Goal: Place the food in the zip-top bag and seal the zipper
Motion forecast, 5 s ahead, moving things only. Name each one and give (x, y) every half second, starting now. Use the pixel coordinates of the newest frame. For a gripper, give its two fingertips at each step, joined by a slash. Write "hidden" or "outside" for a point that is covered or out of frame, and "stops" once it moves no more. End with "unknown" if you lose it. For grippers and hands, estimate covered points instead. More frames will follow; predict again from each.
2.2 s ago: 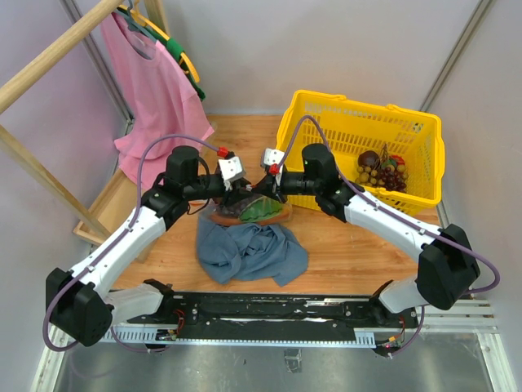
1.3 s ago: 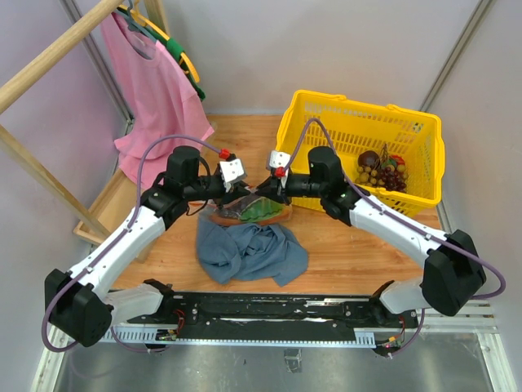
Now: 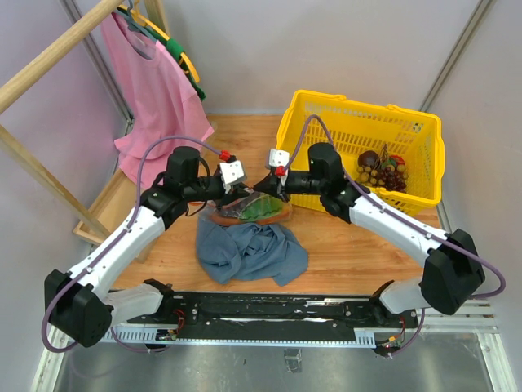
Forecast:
robot's right gripper: (253, 187)/(254, 187) (252, 188)/(253, 181) (246, 196)/(246, 188) (246, 192)/(246, 192) (249, 188)/(249, 188) (251, 193)/(251, 188) (250, 196)/(250, 186) (246, 196)/(246, 195) (244, 194)/(244, 194) (244, 195)/(244, 194) (248, 191)/(248, 191)

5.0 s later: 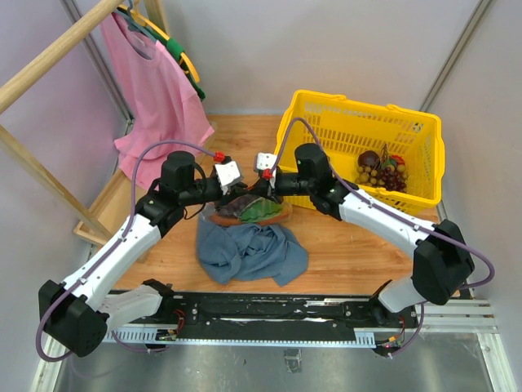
clear zip-top bag of food: (249, 208) (252, 205) (253, 204) (252, 206) (251, 207) (253, 206) (257, 203) (267, 199) (282, 199) (298, 206) (320, 213)
robot's left gripper: (247, 189)/(248, 191) (242, 187)/(243, 189) (239, 188)/(240, 190) (241, 191)/(241, 193) (241, 191)/(241, 193) (240, 189)/(241, 191) (239, 187)/(240, 189) (236, 186)/(237, 188) (235, 190)/(236, 191) (246, 200)/(247, 201) (269, 212)/(270, 214)
robot's right gripper: (248, 191)/(248, 191) (255, 182)/(255, 182) (261, 177)/(261, 176) (248, 186)/(250, 173) (245, 189)/(245, 188) (247, 186)/(247, 186) (265, 175)/(265, 175) (287, 166)/(287, 165) (309, 163)/(310, 163) (336, 175)/(337, 174) (357, 181)/(358, 181)

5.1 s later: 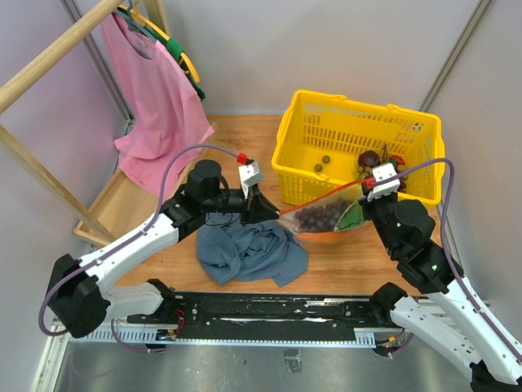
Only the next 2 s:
clear zip-top bag of food: (327, 214) (332, 219) (326, 206) (325, 226) (317, 248)
robot's left gripper: (278, 214)/(279, 215) (288, 192)/(289, 193) (288, 171)/(289, 172) (256, 183)/(269, 190) (169, 186)/(191, 175)
robot's right gripper: (363, 182)/(364, 182) (360, 192)/(360, 192) (363, 184)/(364, 184) (357, 200)/(374, 193) (370, 202)/(408, 194)

